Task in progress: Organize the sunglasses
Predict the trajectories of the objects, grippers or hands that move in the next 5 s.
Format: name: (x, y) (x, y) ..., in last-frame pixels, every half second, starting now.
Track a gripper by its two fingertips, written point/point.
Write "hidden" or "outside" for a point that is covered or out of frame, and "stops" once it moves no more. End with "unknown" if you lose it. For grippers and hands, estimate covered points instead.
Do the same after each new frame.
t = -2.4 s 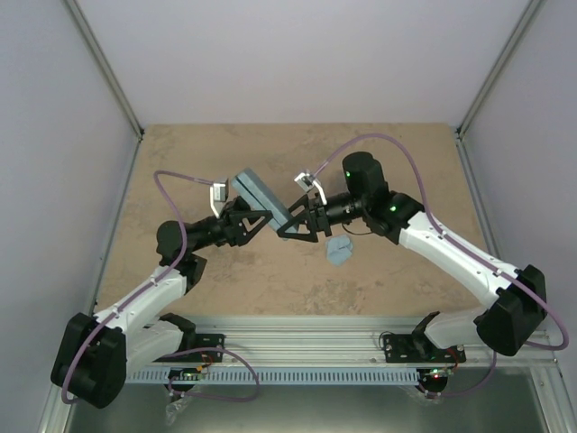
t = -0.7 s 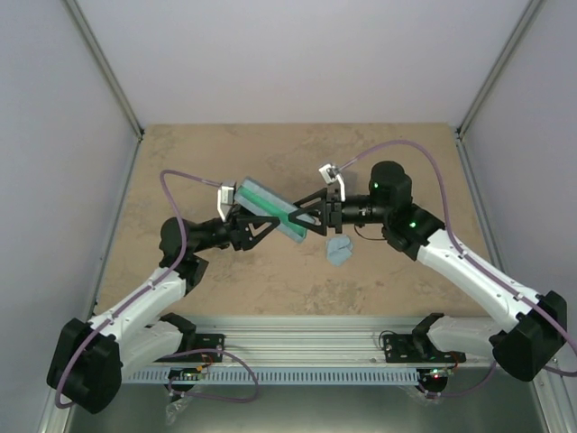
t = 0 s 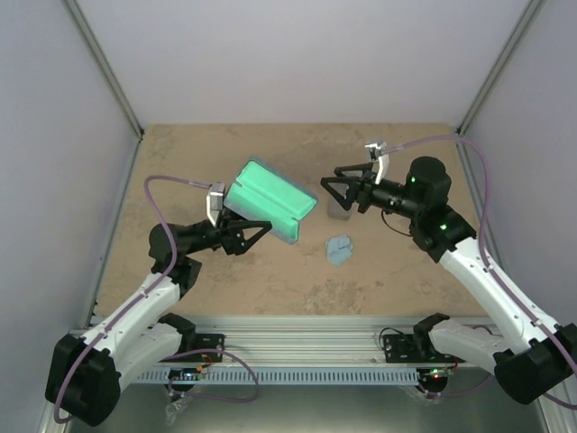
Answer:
grey-blue glasses case with green lining: (270, 200) (271, 198) (274, 194) (275, 200) (279, 216) (282, 224) (282, 225) (282, 225) (282, 225) (283, 224) (284, 220)
robot's left gripper: (271, 205)/(270, 223) (273, 204)/(272, 221) (269, 194)/(273, 214) (218, 209)/(244, 203) (211, 216)/(240, 208) (211, 217)/(240, 209) (211, 217)/(240, 209) (212, 215)/(241, 208) stops
robot's right gripper: (322, 181)/(335, 171) (302, 203)/(306, 188) (304, 193)/(306, 189) (299, 199)/(302, 197) (298, 223)/(302, 220) (297, 223)/(303, 219) (295, 224)/(306, 216) (282, 233)/(296, 223) (287, 265)/(302, 258) (289, 255)/(304, 250) (300, 243)/(313, 239)

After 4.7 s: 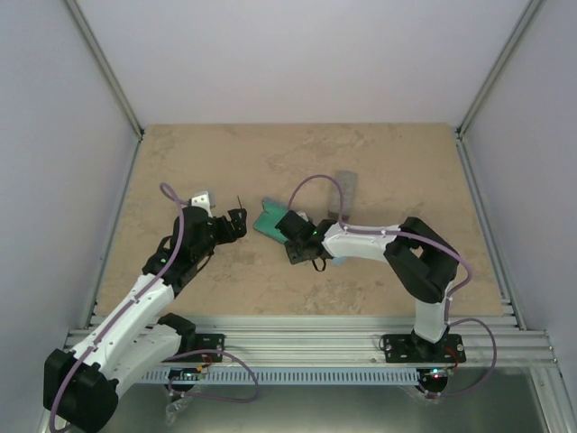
light blue cleaning cloth: (339, 250) (339, 250) (339, 250) hidden (333, 251) (299, 260) (298, 270) (314, 272) stops
robot's left gripper: (216, 218)/(245, 211) (216, 218)/(245, 211) (217, 217)/(246, 210) (217, 217)/(246, 210) (217, 217)/(246, 210) (221, 219)/(249, 213) (232, 227)/(258, 222) (237, 236)/(262, 231) (236, 235)/(262, 231) (263, 255)/(282, 256) (287, 282)/(302, 286)
robot's right gripper: (293, 251)/(306, 246) (301, 241)/(314, 237) (326, 250)/(336, 248) (324, 253)/(334, 252) (328, 249)/(328, 249) (296, 252)/(296, 252) (309, 267)/(309, 267) (333, 261)/(344, 259) (298, 279)/(308, 274) (311, 271)/(321, 267) (335, 285)/(347, 283)

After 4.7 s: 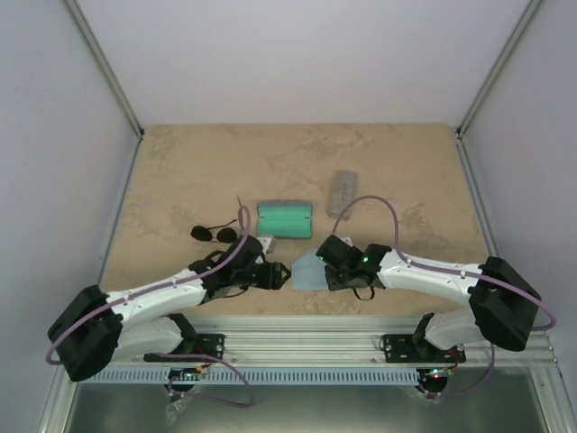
light blue cleaning cloth: (316, 272) (316, 271) (316, 271) (316, 269) (307, 266) (299, 276) (297, 273) (295, 261) (288, 276) (287, 285) (288, 280)
robot's left gripper: (274, 272)/(291, 274) (289, 284)/(302, 287) (296, 283)/(305, 285) (298, 281)/(298, 281) (297, 255)/(297, 255) (281, 273)/(281, 273) (274, 269)/(274, 269) (273, 250)/(273, 250) (278, 260)/(278, 260) (272, 275)/(272, 275) (270, 259)/(270, 259)
robot's right gripper: (331, 278)/(342, 275) (333, 284)/(344, 282) (332, 284)/(340, 283) (334, 281)/(335, 280) (314, 256)/(314, 256) (315, 275)/(315, 274) (317, 268)/(317, 268) (313, 248)/(313, 248) (304, 266)/(304, 266) (304, 280)/(304, 280) (303, 257)/(303, 257)

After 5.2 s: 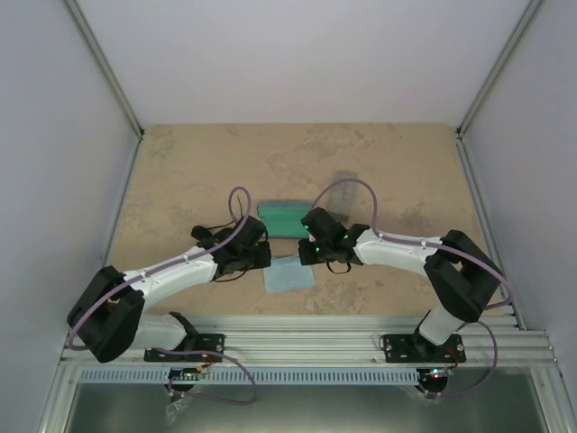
robot's left gripper: (267, 255)/(267, 255) (267, 267)/(267, 267) (269, 275)/(269, 275) (268, 281)/(268, 281) (269, 283)/(269, 283) (268, 284)/(268, 284) (261, 280)/(269, 279) (274, 276)/(277, 276) (270, 279)/(275, 279) (270, 284)/(275, 283) (265, 279)/(275, 277)
robot's right gripper: (302, 254)/(302, 254) (305, 264)/(306, 264) (307, 270)/(307, 270) (308, 275)/(308, 275) (307, 277)/(308, 277) (307, 278)/(307, 278) (306, 275)/(316, 273) (291, 272)/(299, 270) (315, 269)/(324, 267) (299, 284)/(307, 281) (318, 272)/(329, 268)

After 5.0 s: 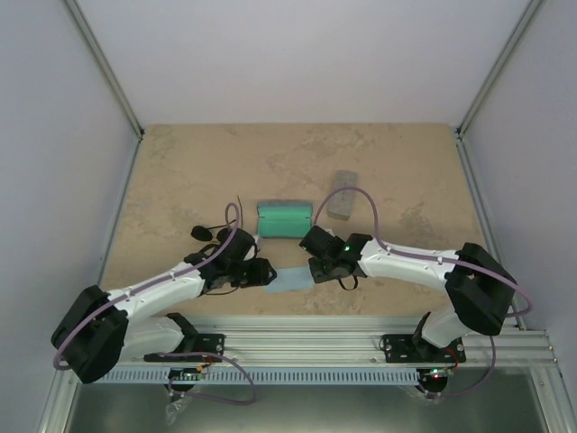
light blue cleaning cloth: (288, 279) (288, 279) (288, 279) (288, 279) (287, 279) (287, 279) (286, 250) (286, 230) stops
robot's left gripper: (264, 276)/(276, 275) (257, 278)/(270, 277) (257, 284)/(270, 282) (264, 281)/(273, 280) (267, 279)/(273, 278) (268, 277)/(268, 277) (269, 243)/(269, 243) (269, 219)/(269, 219) (268, 219)/(268, 219) (268, 222)/(268, 222) (265, 223)/(265, 223)
robot's right gripper: (316, 271)/(327, 267) (307, 273)/(318, 270) (306, 277)/(314, 274) (306, 275)/(309, 275) (305, 275)/(305, 275) (304, 275)/(304, 275) (301, 246)/(301, 246) (302, 225)/(302, 225) (301, 223)/(301, 223) (304, 223)/(304, 223) (304, 226)/(304, 226)

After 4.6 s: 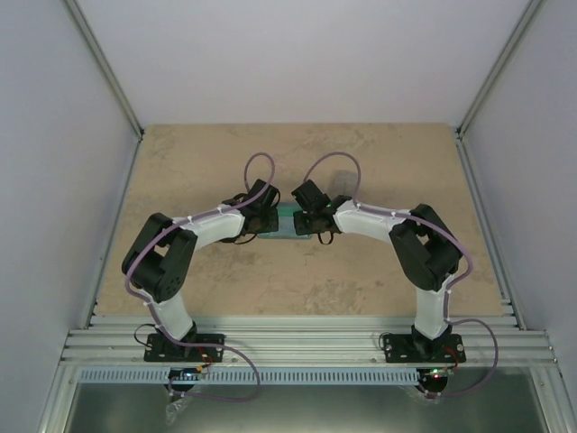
grey-blue glasses case with green lining: (285, 220) (285, 220) (285, 220) (285, 220) (285, 220) (286, 220) (286, 220) (286, 220) (284, 216) (279, 209) (274, 204)
light blue cleaning cloth: (285, 227) (285, 227) (285, 227) (285, 227) (285, 227) (286, 228) (287, 228) (287, 228) (286, 224) (284, 215) (282, 208)
robot's left gripper: (267, 222)/(267, 222) (264, 223)/(266, 223) (268, 215)/(271, 215) (271, 226)/(275, 226) (264, 228)/(271, 227) (238, 206)/(261, 202) (209, 209)/(233, 200) (187, 206)/(211, 194) (178, 214)/(202, 202) stops
robot's right gripper: (304, 224)/(304, 224) (303, 227)/(306, 226) (298, 219)/(304, 218) (293, 227)/(299, 226) (295, 223)/(308, 221) (291, 214)/(304, 211) (271, 226)/(284, 223) (241, 231)/(252, 232) (238, 227)/(248, 229) (234, 227)/(242, 228) (239, 233)/(249, 233)

